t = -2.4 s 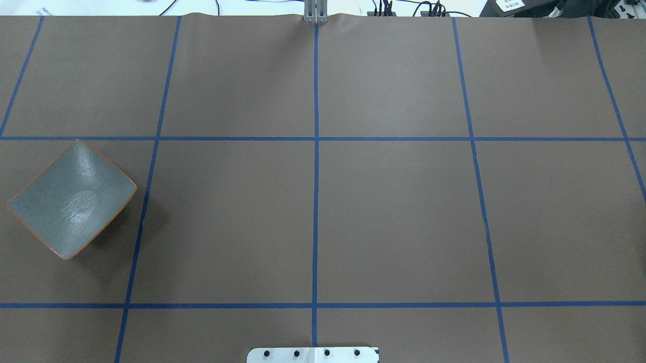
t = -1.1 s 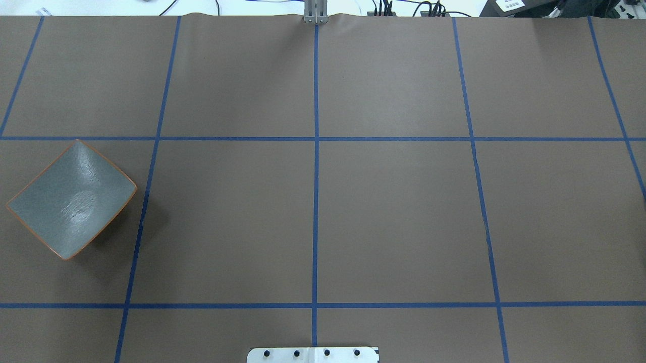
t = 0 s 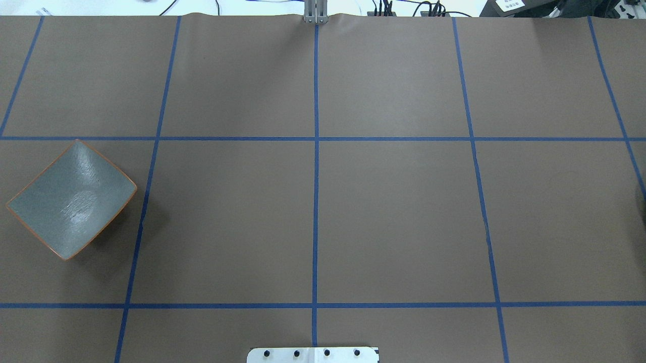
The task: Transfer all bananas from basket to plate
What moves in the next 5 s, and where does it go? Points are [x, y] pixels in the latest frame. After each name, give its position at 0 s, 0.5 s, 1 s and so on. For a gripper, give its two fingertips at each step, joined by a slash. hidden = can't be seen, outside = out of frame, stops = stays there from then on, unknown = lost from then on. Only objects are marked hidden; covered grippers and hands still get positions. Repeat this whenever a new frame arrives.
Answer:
bright yellow banana: hidden hidden hidden [630, 107] [587, 95] [514, 102] [442, 109] [379, 114] [364, 110] [355, 106] [352, 100]
robot's left gripper: outside outside outside outside outside/[17, 94] [45, 94]/[87, 82] [157, 101]/[189, 72] [221, 95]/[247, 54] [269, 91]/[284, 40] [299, 93]/[304, 38] [313, 105]/[318, 50]
robot's right gripper: outside outside outside outside [573, 93]/[587, 99] [458, 93]/[471, 103] [409, 112]/[422, 126] [377, 118]/[387, 136] [361, 114]/[370, 133] [354, 109]/[361, 130] [351, 102]/[356, 125]

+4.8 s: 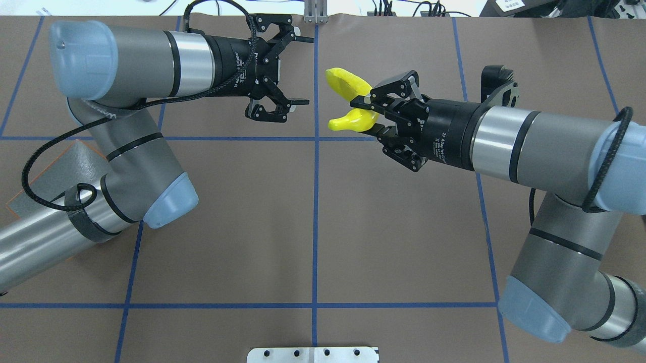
bright yellow banana: [354, 100] [346, 100] [342, 100] [340, 103] [340, 105] [340, 108] [332, 116] [307, 131] [287, 144] [220, 158] [137, 170]
robot's left gripper: [309, 102]/[314, 46] [323, 115]/[328, 60] [334, 120]/[338, 65] [339, 121]/[343, 66] [342, 124]/[347, 73] [347, 120]/[350, 83] [348, 116]/[350, 91] [333, 123]/[336, 100] [280, 150]/[286, 132] [199, 162]/[208, 151] [129, 172]/[141, 168]
robot's right gripper: [353, 102]/[358, 125] [347, 104]/[352, 127] [343, 106]/[347, 129] [341, 108]/[346, 131] [341, 110]/[345, 133] [340, 112]/[345, 134] [344, 101]/[354, 147] [361, 102]/[371, 153] [408, 112]/[421, 154] [449, 135]/[474, 159] [488, 134]/[519, 146]

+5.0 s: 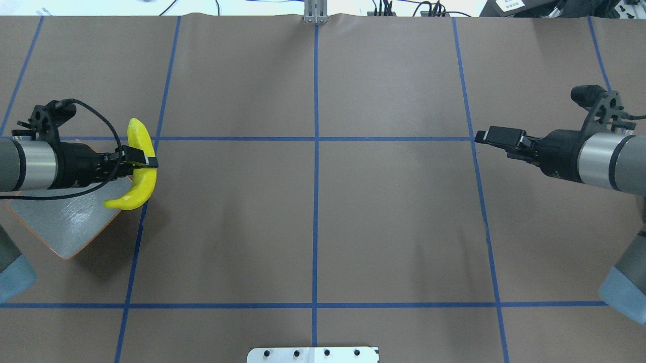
bright yellow banana: [139, 169] [75, 181] [58, 188] [63, 186] [69, 186] [74, 188] stops
robot's left gripper: [131, 171]/[144, 167] [73, 180]/[88, 181] [59, 186]/[74, 187] [67, 184]/[82, 185] [70, 184]/[85, 185] [67, 184]/[94, 187] [61, 181]/[95, 184] [15, 165]/[50, 173] outside/[17, 175] stops
robot's right gripper: [487, 134]/[517, 147] [531, 132]/[563, 139] [547, 132]/[579, 138] [552, 129]/[583, 136] [555, 127]/[586, 135] [555, 127]/[586, 135] [564, 128]/[596, 136] [619, 141]/outside outside outside outside

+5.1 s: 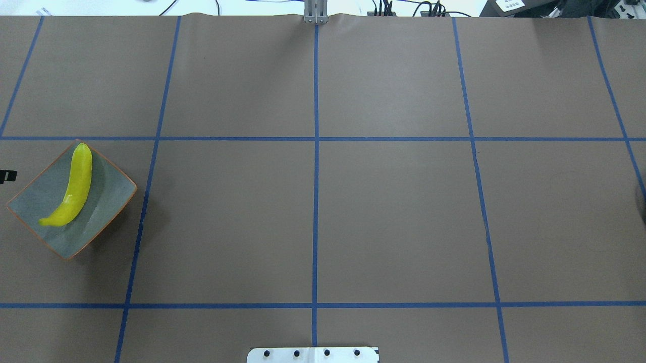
yellow banana with dark tip: hidden hidden hidden hidden hidden hidden hidden [625, 65] [542, 79] [466, 94] [420, 111]
robot's left gripper: outside/[14, 176] outside/[15, 176] outside/[16, 176] outside/[16, 176] outside/[19, 173] outside/[34, 160] [39, 137]/[71, 129] [61, 131]/[91, 120] [67, 130]/[97, 119] [106, 123]/[133, 105] [175, 129]/[199, 99]
robot's right gripper: outside outside outside outside outside outside outside [645, 73]/outside [554, 64]/[568, 74] [457, 81]/[469, 94] [390, 105]/[400, 119]

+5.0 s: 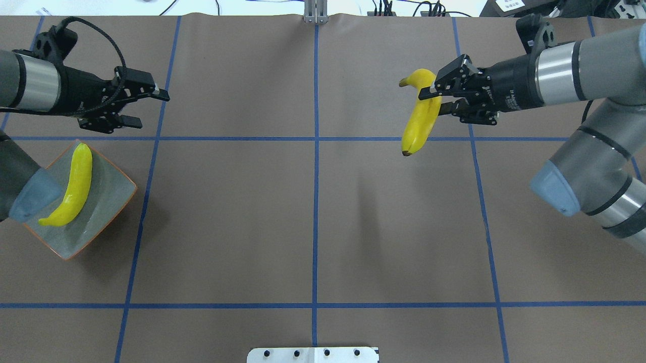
yellow banana with dark tip: [422, 111] [361, 122] [328, 126] [316, 130] [314, 126] [312, 125] [309, 128] [308, 126] [306, 131] [305, 134] [302, 134]
robot's left gripper: [172, 128]/[197, 99] [232, 137]/[255, 101] [254, 143]/[275, 103] [263, 142]/[281, 98] [291, 136]/[304, 87] [297, 128]/[308, 78] [300, 125]/[308, 74] [305, 125]/[311, 75] [309, 125]/[315, 76] [311, 126]/[317, 80] [318, 115]/[321, 92]
robot's right gripper: [392, 104]/[402, 119] [352, 107]/[360, 124] [328, 115]/[334, 133] [321, 116]/[325, 134] [319, 111]/[320, 129] [318, 110]/[317, 129] [317, 115]/[314, 134] [316, 112]/[313, 132] [314, 116]/[311, 136] stops

